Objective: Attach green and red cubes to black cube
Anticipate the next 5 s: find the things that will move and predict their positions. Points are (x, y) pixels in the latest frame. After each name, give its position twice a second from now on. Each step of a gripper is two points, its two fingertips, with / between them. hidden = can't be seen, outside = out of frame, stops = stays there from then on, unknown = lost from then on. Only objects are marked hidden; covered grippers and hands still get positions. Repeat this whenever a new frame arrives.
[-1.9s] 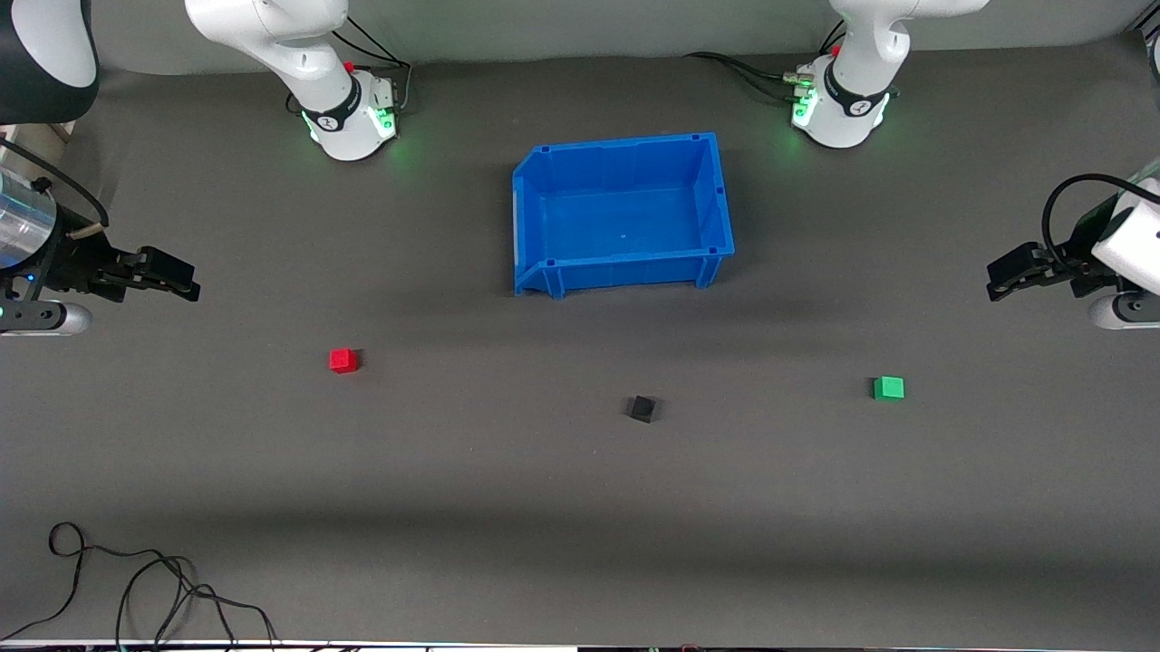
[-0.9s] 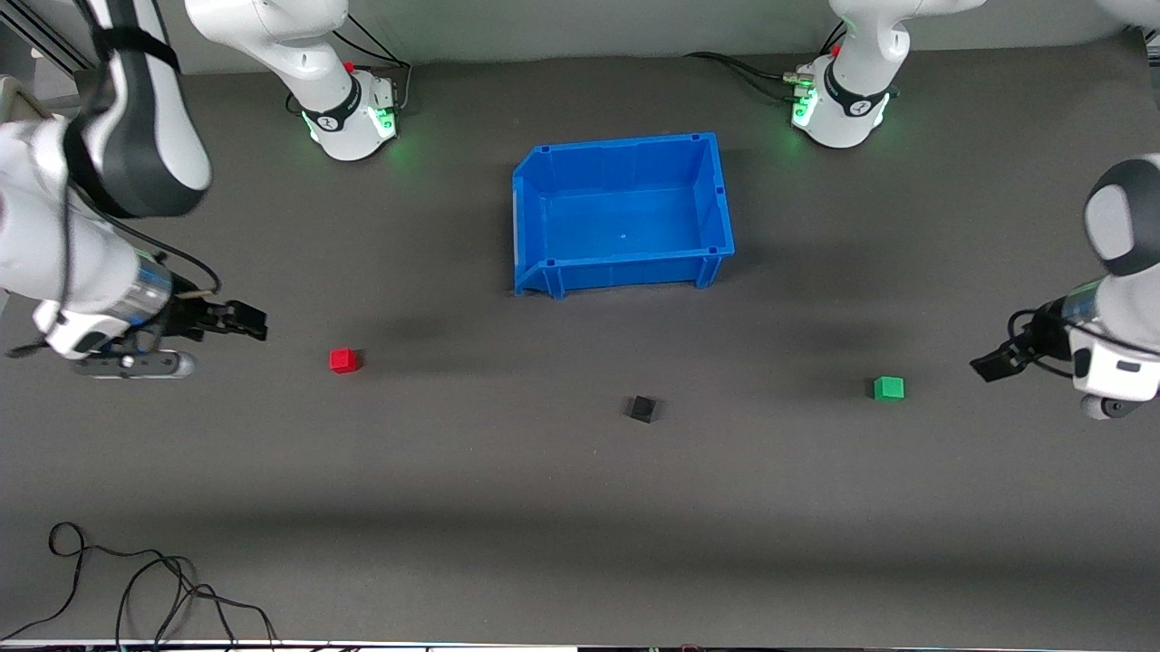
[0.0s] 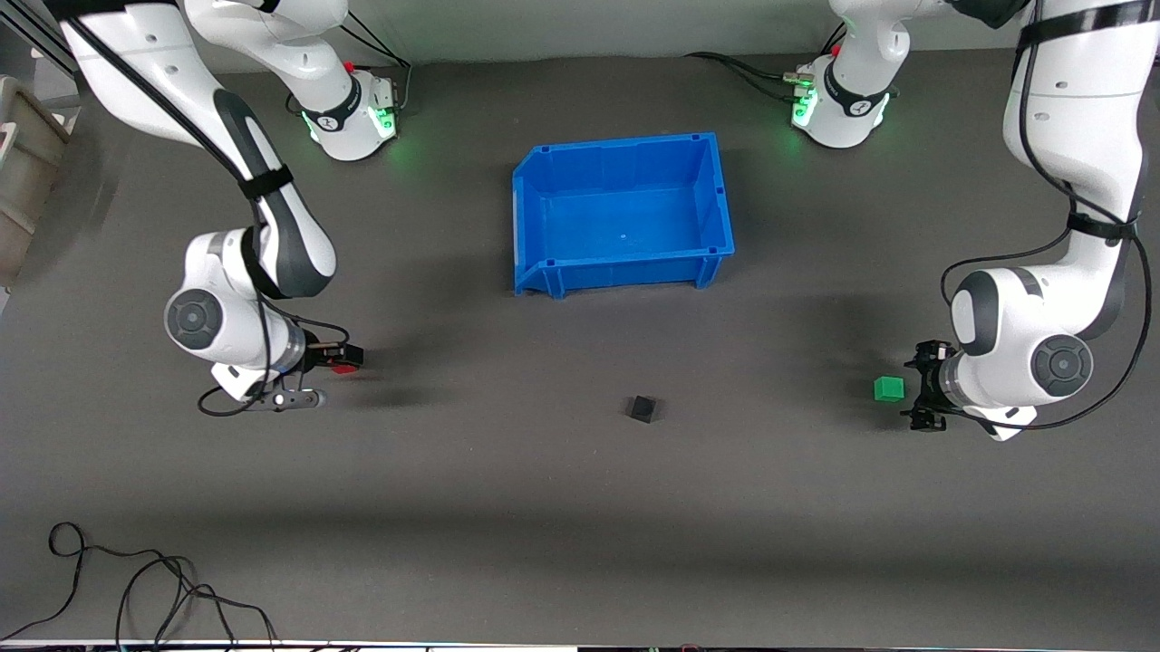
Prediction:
red cube: (343, 360) (343, 361) (342, 364) (340, 364) (338, 364) (338, 363) (341, 361) (371, 363) (429, 373) (520, 387) (554, 403)
green cube: (888, 388) (888, 388) (885, 389) (861, 406) (823, 421) (780, 425) (754, 420) (738, 420) (728, 418) (705, 413) (678, 417)
robot's left gripper: (905, 412)/(908, 367) (897, 406)/(899, 373) (892, 400)/(893, 380) (886, 414)/(885, 394) (830, 435)/(826, 413) (789, 440)/(786, 419) (762, 433)/(761, 412) (744, 431)/(743, 410) (740, 432)/(739, 412) (715, 426)/(714, 405) (687, 429)/(686, 409)
robot's right gripper: (308, 366)/(355, 363) (324, 370)/(368, 368) (331, 368)/(365, 366) (336, 368)/(362, 367) (331, 369)/(357, 368) (334, 370)/(353, 369) (336, 369)/(354, 370) (349, 363)/(363, 375) (420, 366)/(426, 385) (514, 379)/(514, 400) (553, 395)/(550, 415)

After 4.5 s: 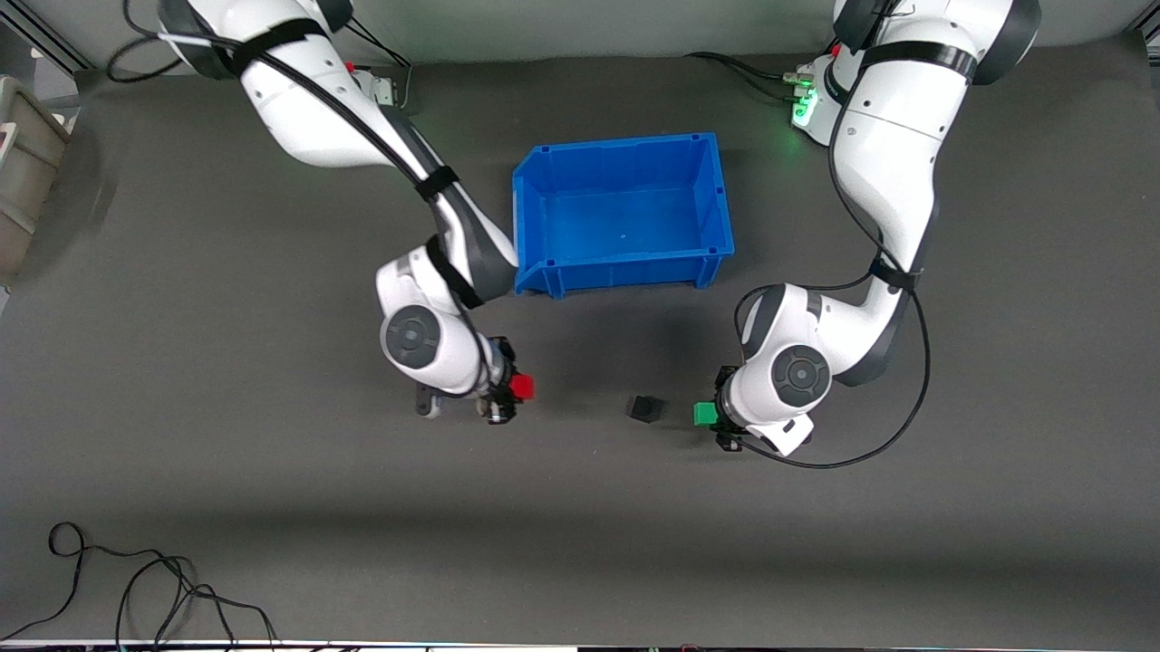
red cube: (520, 388) (554, 403) (589, 387) (596, 385) (600, 391) (600, 402) (598, 409) (603, 408) stops
green cube: (705, 413) (678, 417) (670, 418) (666, 418) (662, 416) (655, 415) stops
robot's left gripper: (715, 426)/(714, 405) (687, 429)/(686, 409) (680, 433)/(680, 413) (673, 430)/(674, 411) (670, 429)/(671, 410) (663, 429)/(664, 409) (657, 427)/(658, 407) stops
robot's right gripper: (514, 379)/(514, 400) (553, 395)/(550, 415) (585, 379)/(582, 399) (592, 374)/(589, 394) (599, 381)/(595, 401) (597, 395)/(593, 415) (593, 400)/(589, 419) (597, 399)/(594, 418) stops

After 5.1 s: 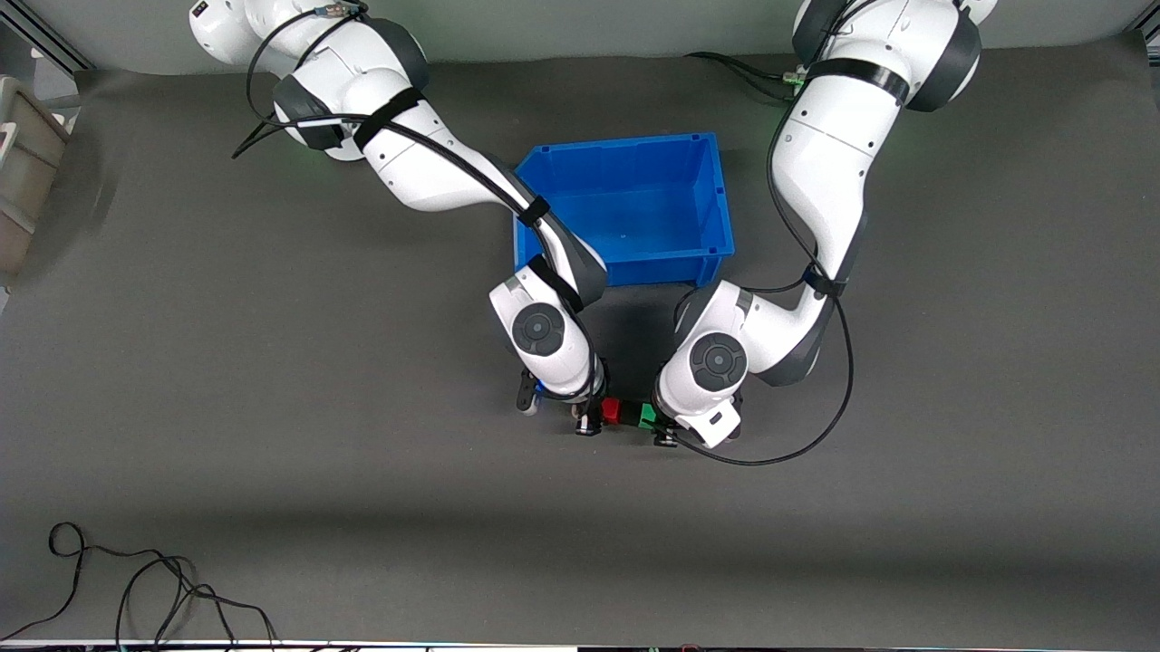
robot's left gripper: (655, 431)/(656, 397) (684, 458)/(683, 408) (738, 436)/(754, 385) (843, 387)/(884, 344) (909, 318)/(966, 292) (962, 259)/(1036, 258) (968, 267)/(1043, 271) (991, 266)/(1069, 270) (993, 270)/(1069, 273) (1001, 274)/(1078, 276) unknown
robot's right gripper: (606, 403)/(602, 422) (606, 403)/(603, 422) (610, 393)/(606, 436) (577, 370)/(587, 422) (416, 308)/(454, 359) (257, 244)/(316, 278) (211, 257)/(275, 280) (159, 260)/(220, 269) (156, 275)/(223, 275) (144, 289)/(212, 289) unknown

